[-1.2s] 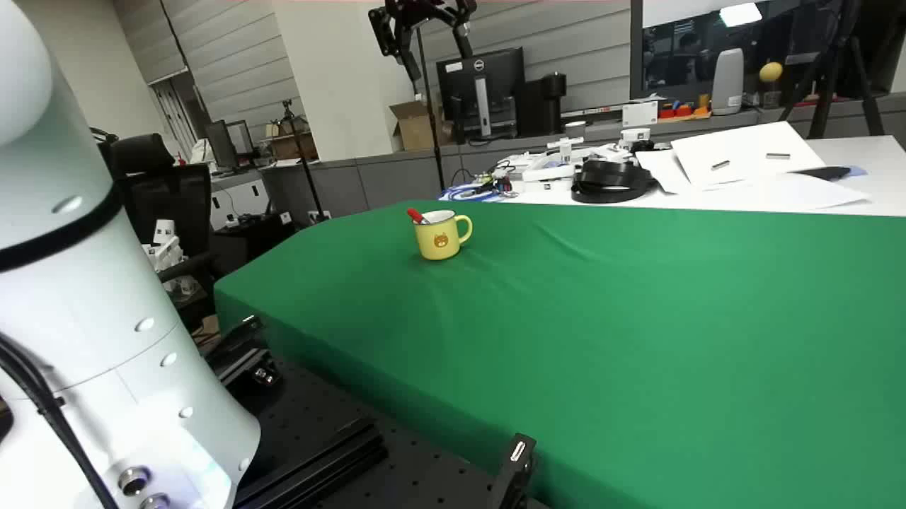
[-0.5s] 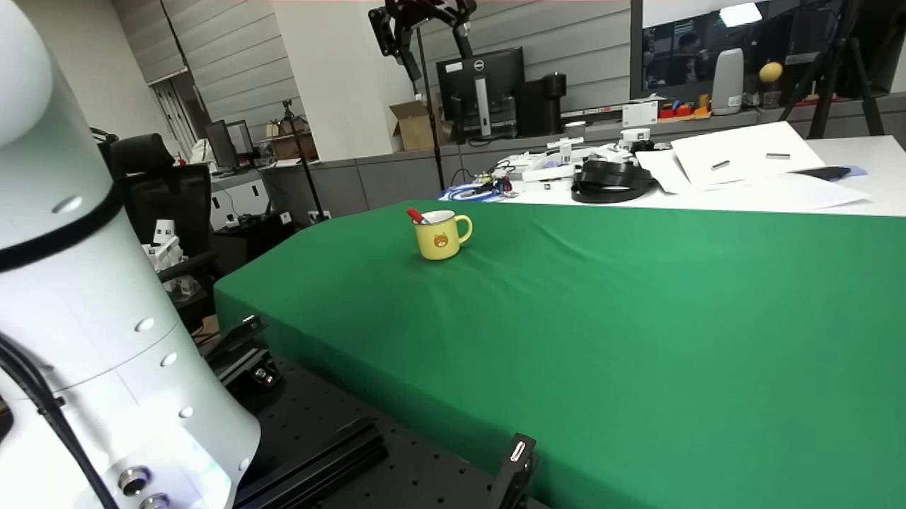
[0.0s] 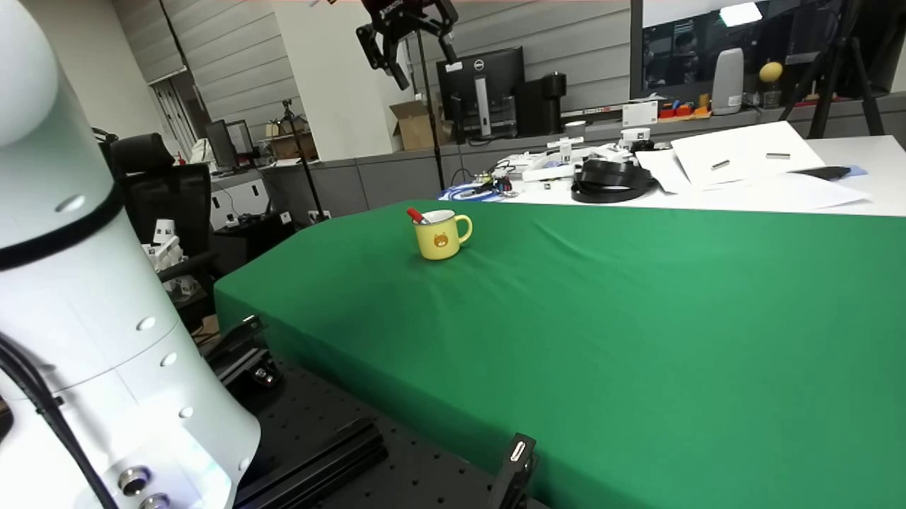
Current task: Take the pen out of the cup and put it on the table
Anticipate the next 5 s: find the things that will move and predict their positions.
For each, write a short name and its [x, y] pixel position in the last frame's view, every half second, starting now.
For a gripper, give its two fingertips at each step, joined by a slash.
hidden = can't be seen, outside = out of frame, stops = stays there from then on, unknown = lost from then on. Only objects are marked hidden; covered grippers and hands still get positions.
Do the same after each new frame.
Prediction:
gripper: [452, 62]/[409, 86] [423, 100]/[384, 123] [402, 142]/[365, 161] [410, 169]/[374, 190] [411, 171]/[375, 192] [410, 170]/[375, 193] [412, 176]/[379, 200] [416, 185]/[383, 209] [419, 188]/[387, 212] [421, 193]/[389, 216] [417, 205]/[400, 217]

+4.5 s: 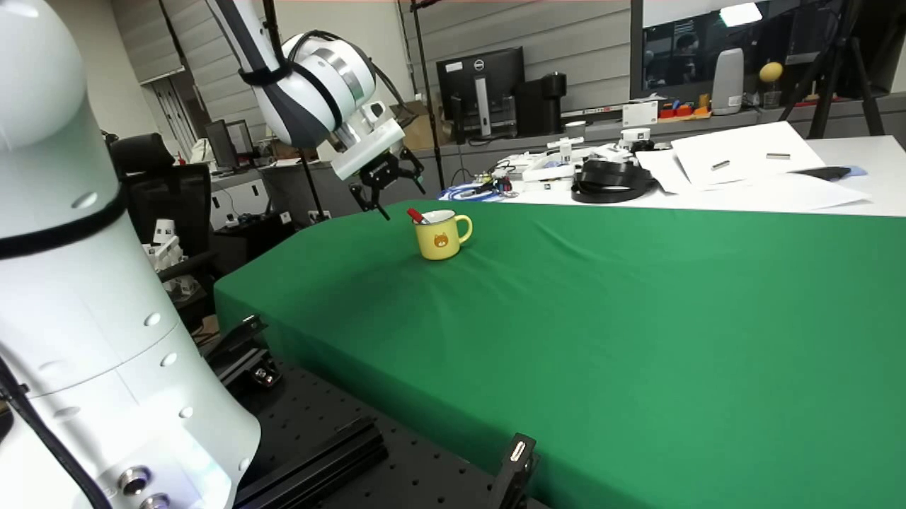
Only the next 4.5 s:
red-capped marker pen: [429, 232] [430, 231] [430, 231] [432, 218] [434, 189] [455, 199] [461, 246] [462, 289] [459, 293] [459, 297]
gripper: [421, 192]/[389, 216] [418, 204]/[399, 217] [416, 207]/[409, 212] [419, 194]/[411, 199] [420, 162]/[413, 167] [445, 169]/[436, 174] [467, 217]/[456, 220] [469, 262]/[458, 264] [465, 270]/[455, 272] [470, 254]/[443, 259]

